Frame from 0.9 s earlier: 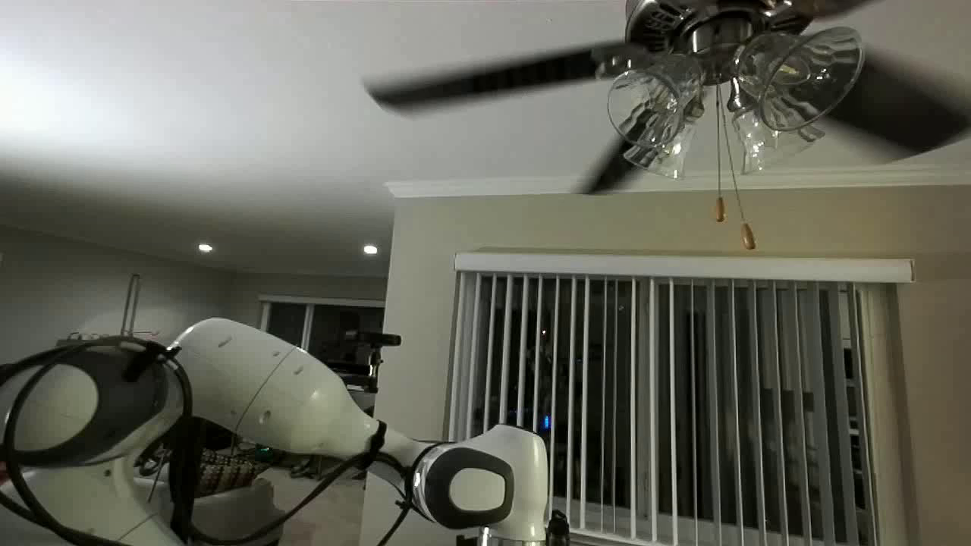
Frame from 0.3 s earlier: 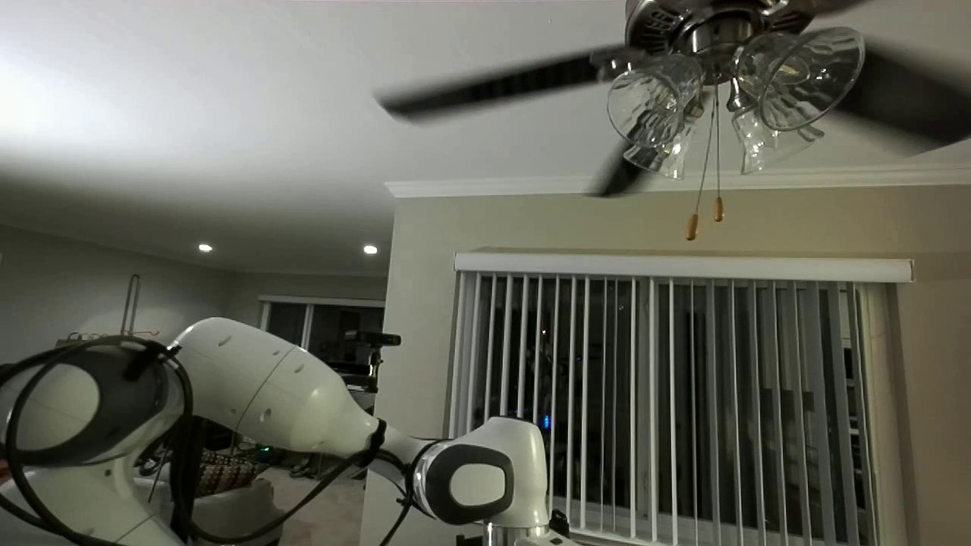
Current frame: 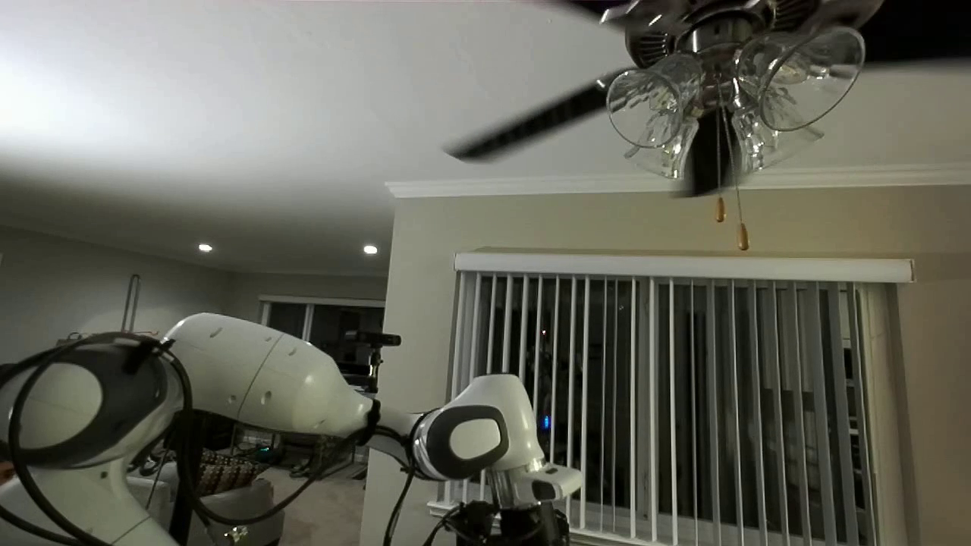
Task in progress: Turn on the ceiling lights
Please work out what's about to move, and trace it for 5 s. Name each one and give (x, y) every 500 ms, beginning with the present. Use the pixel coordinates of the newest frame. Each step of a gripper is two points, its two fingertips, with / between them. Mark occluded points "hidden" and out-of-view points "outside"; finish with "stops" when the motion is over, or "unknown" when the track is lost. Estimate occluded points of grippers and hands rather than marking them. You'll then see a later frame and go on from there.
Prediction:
long pull chain with wooden knob: (734, 182) (708, 178) (731, 181) (710, 178) (704, 178) (704, 179) (727, 181) (705, 178) (731, 181) (707, 178) (727, 182)
gripper: outside (589, 523)/(582, 503) (606, 398)/(607, 392) (613, 361)/(620, 358) (613, 339)/(622, 338) (637, 243)/(647, 250) (682, 243)/(689, 250) (685, 247)/(691, 254) (685, 249)/(691, 260) (714, 239)/(718, 250) (724, 225)/(727, 236)

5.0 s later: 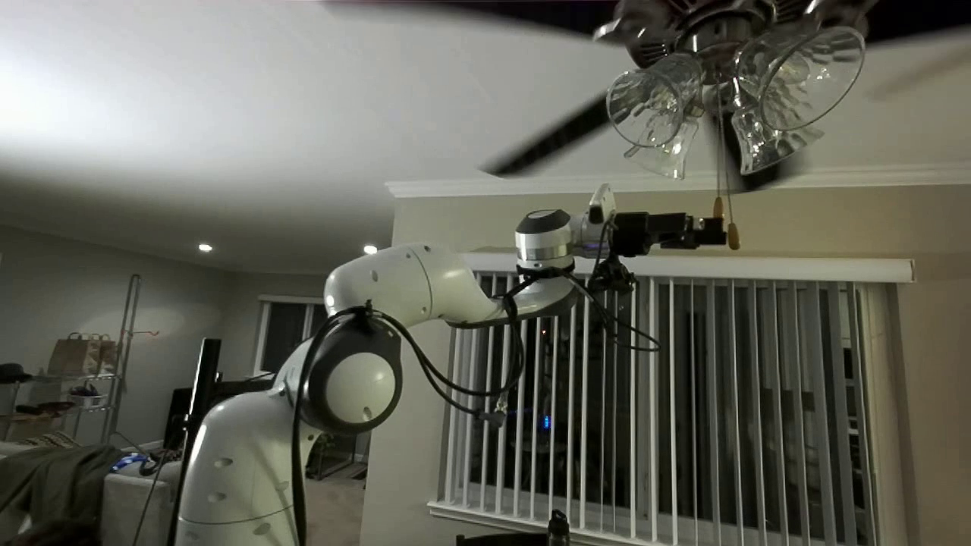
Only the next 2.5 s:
gripper: (724, 225)/(727, 236) (745, 222)/(747, 230) (759, 217)/(760, 221) (761, 217)/(761, 218) (772, 223)/(772, 224) (784, 221)/(784, 222)

